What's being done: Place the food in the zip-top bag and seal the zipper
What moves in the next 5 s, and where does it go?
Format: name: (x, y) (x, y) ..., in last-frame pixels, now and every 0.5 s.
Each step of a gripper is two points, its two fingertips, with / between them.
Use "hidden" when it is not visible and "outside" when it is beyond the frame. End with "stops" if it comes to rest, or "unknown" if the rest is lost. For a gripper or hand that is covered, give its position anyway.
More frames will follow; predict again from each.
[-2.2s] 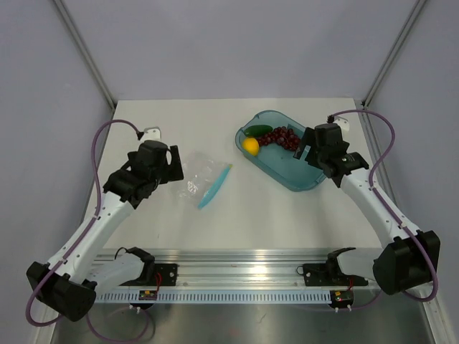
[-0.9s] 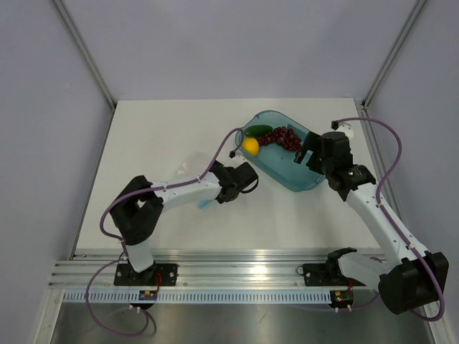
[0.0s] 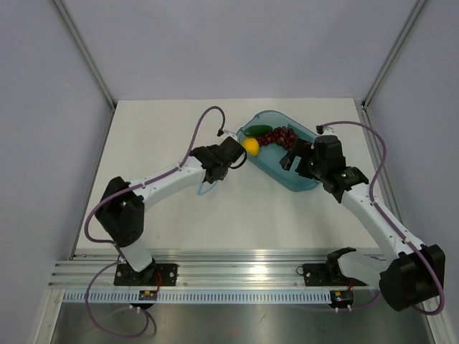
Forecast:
clear zip-top bag with blue zipper: (202, 173) (222, 173) (229, 175) (233, 176) (233, 177) (230, 177) (223, 172) (213, 161) stops
robot's left gripper: (209, 171)/(209, 171) (222, 172)/(222, 172) (225, 171)/(225, 171) (216, 171)/(235, 174) (224, 173)/(233, 175) (219, 173)/(219, 173) (216, 171)/(216, 171) (201, 156)/(201, 156) stops
robot's right gripper: (282, 161)/(303, 168) (244, 175)/(263, 180) (238, 180)/(238, 181) (237, 175)/(237, 175) (239, 178)/(239, 178) (244, 182)/(244, 182) (238, 177)/(250, 179) (273, 143)/(288, 148) (283, 149)/(293, 148) (287, 146)/(295, 144) (290, 146)/(295, 144)

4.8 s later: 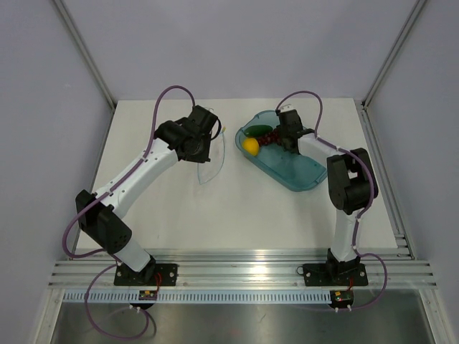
clear zip-top bag with blue zipper: (209, 161) (210, 163) (211, 164) (214, 163) (223, 162) (232, 163) (237, 164) (239, 164) (240, 164) (240, 165) (237, 167)
bunch of red grapes: (279, 138) (279, 137) (281, 141) (289, 151) (285, 144) (262, 130) (257, 137) (251, 139) (248, 146) (248, 153) (243, 162)
robot's left gripper: (201, 159)/(201, 159) (201, 161)/(201, 161) (202, 162)/(202, 162) (205, 161)/(205, 161) (219, 159)/(219, 159) (228, 158)/(228, 158) (235, 159)/(235, 159) (238, 158)/(238, 158) (238, 157)/(238, 157) (240, 156)/(240, 156) (240, 152)/(240, 152)
robot's right gripper: (289, 145)/(297, 142) (291, 146)/(292, 146) (295, 144)/(295, 144) (295, 142)/(295, 142) (297, 121)/(297, 121) (269, 103)/(269, 103) (256, 111)/(256, 111) (250, 118)/(250, 118) (247, 126)/(247, 126) (244, 137)/(244, 137) (244, 146)/(244, 146)

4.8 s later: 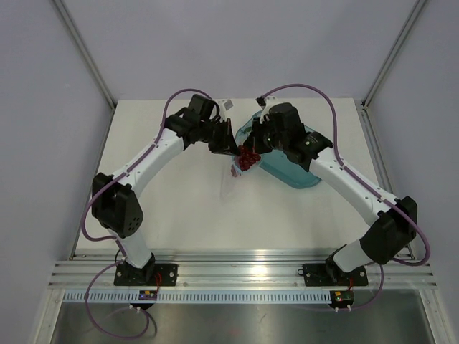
bunch of red grapes: (245, 160) (241, 166) (242, 172) (241, 171) (238, 170) (235, 170) (232, 169) (235, 169) (239, 175) (234, 162) (232, 166)
robot's left gripper: (240, 154)/(240, 154) (240, 149)/(240, 149) (238, 153)/(238, 153) (238, 151)/(238, 151) (238, 152)/(238, 152) (238, 152)/(238, 152) (238, 152)/(238, 152) (237, 153)/(237, 153) (228, 163)/(228, 163) (227, 158)/(227, 158) (224, 166)/(224, 166)
robot's right gripper: (245, 144)/(245, 144) (242, 152)/(245, 152) (253, 146)/(266, 144) (259, 182)/(270, 182) (259, 179)/(263, 180) (259, 180)/(260, 180) (255, 179)/(260, 180) (254, 177)/(254, 177) (252, 165)/(252, 165) (251, 162)/(251, 162) (249, 166)/(249, 166)

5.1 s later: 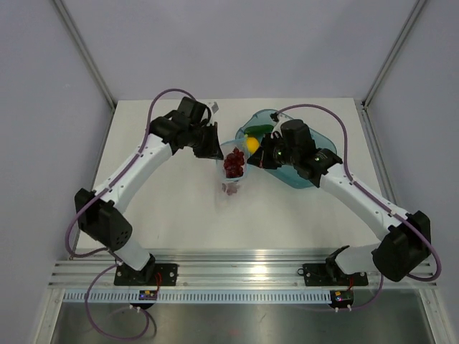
clear zip-top bag with blue zipper: (231, 172) (225, 183) (224, 180) (220, 178) (218, 176) (219, 175) (219, 176) (219, 176) (219, 177) (219, 178) (222, 179)
bunch of red grapes: (232, 170) (226, 181) (224, 180) (217, 178) (216, 177) (216, 176) (217, 176) (217, 176) (217, 177) (217, 179) (220, 180)
green cucumber: (259, 130) (259, 130) (259, 130) (259, 130) (259, 130) (259, 130) (259, 130) (259, 127) (258, 132) (259, 133) (253, 148)
robot's left gripper: (222, 157)/(222, 157) (218, 177)/(218, 177) (217, 162)/(217, 162) (216, 164)/(216, 164) (214, 160)/(214, 160) (214, 162)/(214, 162) (214, 162)/(214, 162) (214, 162)/(214, 162) (214, 164)/(214, 164) (215, 164)/(215, 164) (218, 165)/(218, 165)
robot's right gripper: (248, 162)/(248, 162) (243, 180)/(243, 180) (237, 165)/(237, 165) (241, 163)/(249, 162) (252, 140)/(263, 136) (269, 123)/(281, 128) (255, 125)/(263, 138) (251, 122)/(259, 136) (254, 127)/(258, 136) (261, 125)/(266, 132) (247, 149)/(257, 151)

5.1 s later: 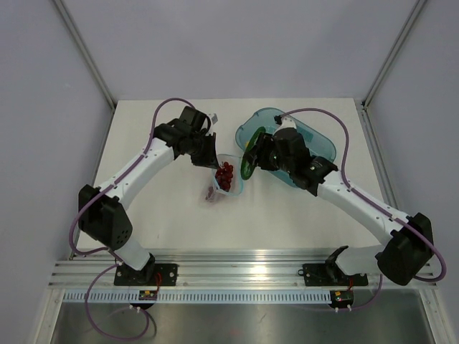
clear zip-top bag with blue zipper: (223, 180) (223, 181) (220, 184) (219, 185) (217, 186) (214, 192) (218, 189) (222, 187) (223, 187) (225, 186) (227, 182)
bunch of red grapes: (221, 180) (219, 181) (218, 184) (216, 186) (215, 188) (212, 193) (215, 191) (218, 190) (220, 191) (222, 189) (226, 185)
green cucumber: (252, 153) (234, 172) (228, 181) (225, 183) (222, 185) (219, 195) (223, 189) (227, 185) (227, 185) (228, 183) (229, 179)
robot's left gripper: (218, 166)/(218, 166) (219, 169)/(219, 169) (219, 175)/(219, 175) (219, 176)/(219, 176) (218, 176)/(218, 176) (217, 176)/(217, 176) (218, 175)/(218, 175) (220, 175)/(220, 175) (221, 175)/(221, 175) (221, 175)/(221, 175) (213, 170)/(213, 170)
robot's right gripper: (245, 156)/(256, 158) (231, 171)/(242, 173) (224, 179)/(236, 180) (219, 185)/(230, 186) (218, 183)/(229, 184) (213, 194)/(224, 193) (221, 188)/(231, 188) (220, 183)/(233, 182) (236, 178)/(248, 179) (235, 189)/(242, 191) (241, 170)/(241, 170)

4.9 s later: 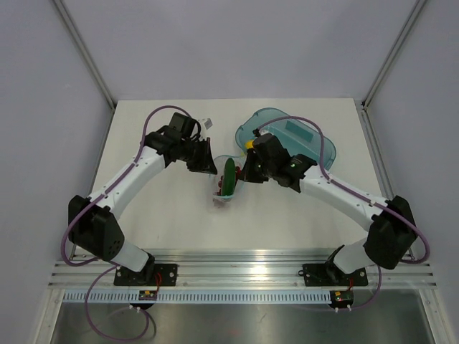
clear zip-top bag with blue zipper: (227, 182) (227, 181) (234, 183) (235, 175) (233, 186) (233, 186) (231, 185) (225, 183) stops
bunch of red grapes: (226, 186) (228, 185) (236, 187) (240, 180) (232, 192) (234, 194) (232, 192) (224, 189) stops
robot's left gripper: (217, 172)/(217, 172) (215, 173)/(215, 173) (224, 181)/(224, 181) (228, 171)/(228, 171) (218, 177)/(229, 177) (217, 180)/(220, 181) (212, 165)/(212, 165) (214, 178)/(214, 178) (213, 172)/(213, 172) stops
robot's right gripper: (240, 177)/(240, 177) (240, 172)/(240, 172) (239, 179)/(239, 179) (241, 173)/(241, 173) (244, 181)/(244, 181) (243, 178)/(243, 178) (245, 171)/(245, 171) (245, 182)/(245, 182) (258, 141)/(275, 142) (255, 140)/(274, 143) (248, 149)/(265, 150)

